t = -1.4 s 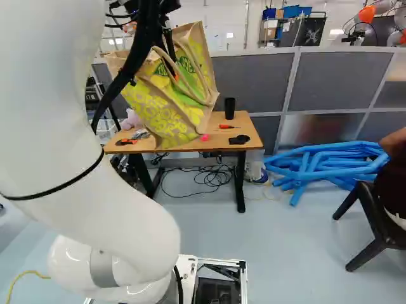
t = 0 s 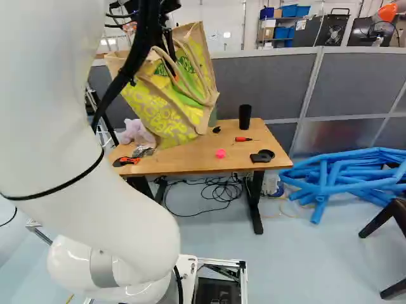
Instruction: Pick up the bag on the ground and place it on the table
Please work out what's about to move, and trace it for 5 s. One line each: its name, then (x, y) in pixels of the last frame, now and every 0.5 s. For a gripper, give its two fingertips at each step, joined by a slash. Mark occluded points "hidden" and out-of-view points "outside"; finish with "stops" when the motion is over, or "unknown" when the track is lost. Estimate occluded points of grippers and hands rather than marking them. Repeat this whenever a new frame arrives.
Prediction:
yellow and green patterned tote bag: (167, 86) (165, 86) (163, 86) (160, 89) (158, 98) (161, 106) (166, 112) (169, 114) (172, 117) (173, 123) (174, 128)
black gripper with orange fingertips: (174, 81)/(177, 80) (172, 82)/(175, 80) (169, 82)/(173, 81) (167, 85)/(170, 83) (164, 91)/(167, 89) (165, 98)/(168, 97) (169, 105)/(172, 104) (170, 109)/(173, 108) (172, 112)/(175, 111) (173, 116)/(176, 115) (174, 120)/(177, 119)

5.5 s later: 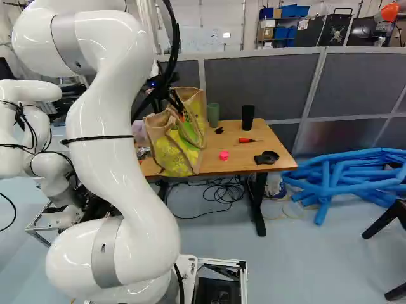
black gripper with orange fingertips: (167, 125)/(183, 120) (158, 118)/(187, 106) (159, 114)/(185, 103) (158, 107)/(184, 96) (156, 99)/(183, 89) (154, 91)/(182, 82) (152, 83)/(181, 73) (150, 79)/(180, 69) stops

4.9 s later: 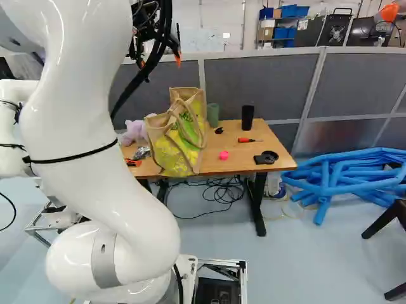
yellow and green patterned tote bag: (177, 132) (180, 128) (185, 122) (190, 115) (191, 112) (193, 108) stops
black gripper with orange fingertips: (148, 77)/(179, 67) (149, 77)/(180, 67) (149, 77)/(180, 67) (149, 77)/(180, 67) (149, 77)/(180, 67) (149, 77)/(180, 67) (149, 78)/(180, 68) (151, 80)/(181, 70) (154, 84)/(182, 76) (156, 92)/(185, 85) (159, 100)/(187, 95)

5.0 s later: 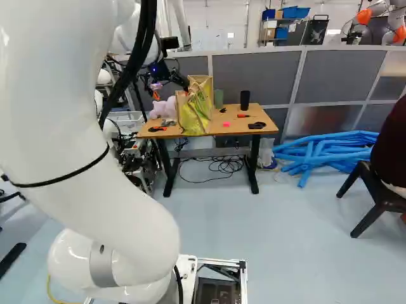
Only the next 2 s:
black gripper with orange fingertips: (159, 100)/(187, 95) (161, 112)/(190, 106) (163, 122)/(193, 116) (166, 130)/(196, 125) (168, 138)/(199, 134)

